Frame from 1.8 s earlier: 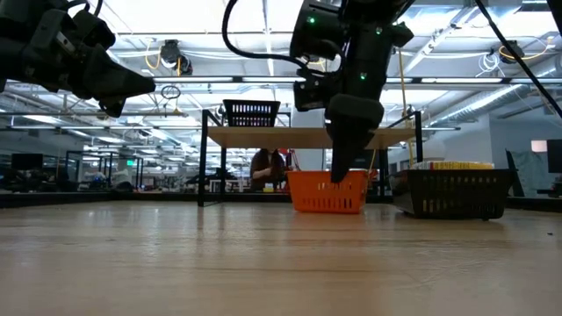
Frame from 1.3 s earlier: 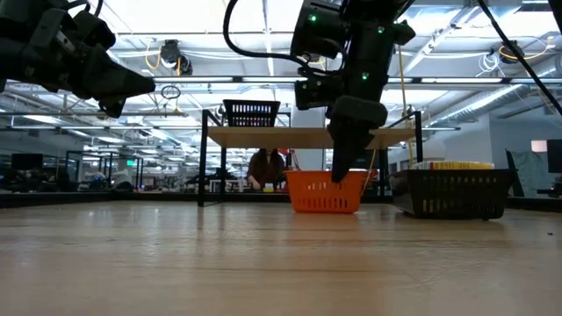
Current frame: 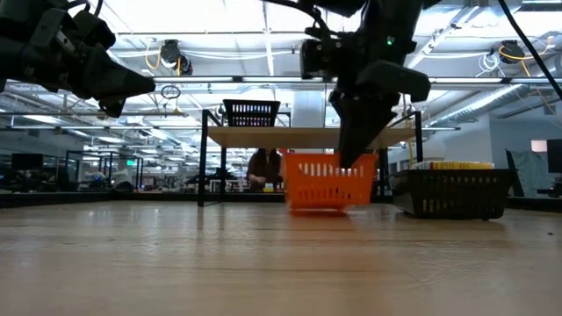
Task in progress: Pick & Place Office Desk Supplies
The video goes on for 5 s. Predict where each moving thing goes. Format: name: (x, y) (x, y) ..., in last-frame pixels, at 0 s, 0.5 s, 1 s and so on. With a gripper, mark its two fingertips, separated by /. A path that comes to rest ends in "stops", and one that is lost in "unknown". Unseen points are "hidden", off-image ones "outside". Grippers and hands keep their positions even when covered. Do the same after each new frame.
orange plastic basket: (328, 182) (328, 177) (335, 182) (335, 189) stops
robot's left gripper: (155, 86)/(154, 84) (155, 86)/(154, 84) (154, 88)/(153, 87) (156, 76)/(155, 75) (135, 53)/(134, 52) (133, 53)/(132, 52) stops
robot's right gripper: (351, 151)/(351, 151) (349, 140)/(349, 140) (355, 145)/(355, 145) (351, 152)/(350, 152) (351, 151)/(348, 152) (348, 150)/(345, 151) (348, 150)/(345, 151) (348, 150)/(345, 151) (347, 149)/(343, 150) (341, 146)/(335, 148) (351, 178)/(349, 177)

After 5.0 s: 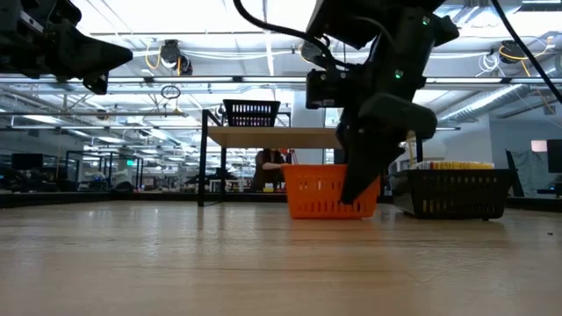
orange plastic basket: (332, 191) (321, 120) (319, 103) (316, 85) (318, 90) (321, 101) (323, 111) stops
black basket with yellow box: (452, 193) (452, 193) (452, 193) (452, 193) (452, 193) (452, 193) (452, 193) (452, 193) (452, 193) (452, 193) (460, 180)
robot's left gripper: (131, 55)/(130, 54) (131, 56)/(130, 55) (132, 56)/(130, 54) (132, 56)/(130, 54) (131, 56)/(130, 54) (131, 57)/(130, 56) (131, 61)/(130, 59) (131, 60)/(130, 59) (131, 61)/(130, 59) (131, 66)/(129, 64) (130, 73)/(128, 72)
robot's right gripper: (351, 178)/(349, 177) (346, 121)/(345, 121) outside (334, 52)/(334, 52) (332, 109)/(332, 109) (336, 113)/(336, 113) (341, 110)/(341, 111) (375, 41)/(373, 47) (540, 62)/(509, 76) (457, 128)/(444, 125) (452, 159)/(442, 152)

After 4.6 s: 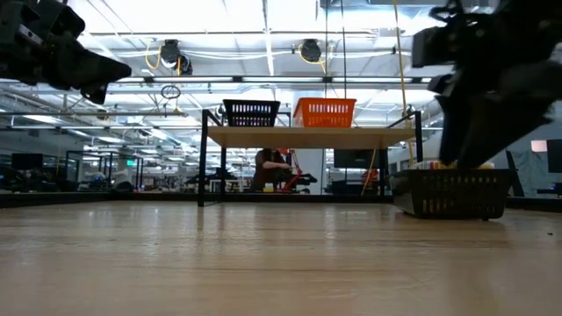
orange plastic basket: (324, 113) (324, 113) (324, 113) (324, 113) (324, 113) (324, 113) (323, 113) (318, 113) (310, 113) (305, 113) (305, 113)
black basket with yellow box: (452, 193) (462, 177) (471, 161) (457, 127) (409, 64) (386, 60) (381, 97) (374, 112) (368, 113) stops
robot's right gripper: (451, 143)/(440, 138) (458, 166)/(447, 159) (468, 179)/(467, 178) (477, 90)/(477, 90) (423, 12)/(423, 12) (382, 49)/(382, 49) (385, 96)/(385, 96) (373, 104)/(373, 104) (371, 110)/(371, 110) (373, 114)/(371, 114) (379, 113)/(381, 110)

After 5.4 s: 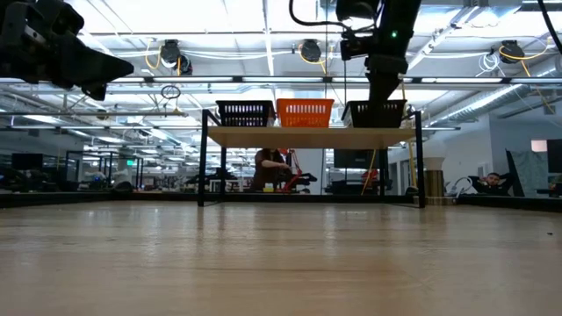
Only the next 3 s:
robot's left gripper: (132, 69)/(131, 67) (132, 70)/(131, 69) (121, 46)/(121, 46) (129, 37)/(129, 37) (139, 77)/(139, 77) (139, 80)/(138, 79) (140, 75)/(139, 74)
robot's right gripper: (376, 106)/(376, 104) (373, 97)/(375, 95) (365, 3)/(364, 13) (407, 22)/(407, 22) (421, 59)/(421, 59) stops

